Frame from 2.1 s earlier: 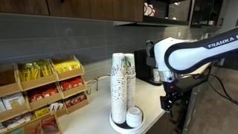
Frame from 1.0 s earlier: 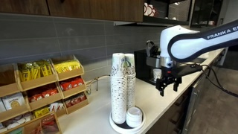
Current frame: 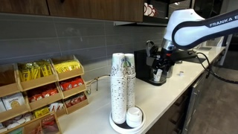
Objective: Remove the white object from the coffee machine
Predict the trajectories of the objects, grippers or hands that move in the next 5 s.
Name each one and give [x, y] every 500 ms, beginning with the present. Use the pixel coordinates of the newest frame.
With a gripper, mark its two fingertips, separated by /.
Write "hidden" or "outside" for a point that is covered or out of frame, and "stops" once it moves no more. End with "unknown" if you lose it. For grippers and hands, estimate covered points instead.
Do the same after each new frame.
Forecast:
gripper: [166, 71]/[156, 74] [169, 59]/[159, 61] [170, 54]/[162, 57] [169, 54]/[161, 57] [168, 54]/[163, 59] [164, 54]/[160, 57] [164, 54]/[159, 57] [163, 55]/[158, 57] [162, 55]/[157, 57] [162, 56]/[158, 57] [160, 56]/[157, 57]

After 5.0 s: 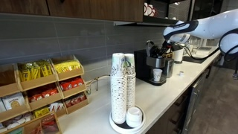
white coffee pod: [159, 57] [159, 56] [160, 52] [160, 53] [160, 63] [159, 70] [158, 76] [157, 84] [156, 86] [154, 90] [154, 92]
gripper: [160, 56]/[157, 57] [160, 55]/[157, 56] [161, 50]/[158, 51] [161, 49]/[159, 50] [160, 61]/[159, 62] [160, 63]/[159, 65] [158, 69]/[158, 71] [155, 82]/[156, 84] [155, 82]/[156, 84] [154, 86]/[153, 89] [154, 88]/[152, 91]

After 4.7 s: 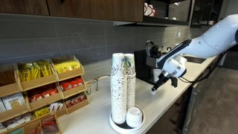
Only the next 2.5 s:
gripper: [154, 88]/[153, 91] [155, 85]/[152, 88] [158, 77]/[154, 79] [161, 72]/[157, 74] [166, 69]/[162, 72] [168, 67]/[163, 70]

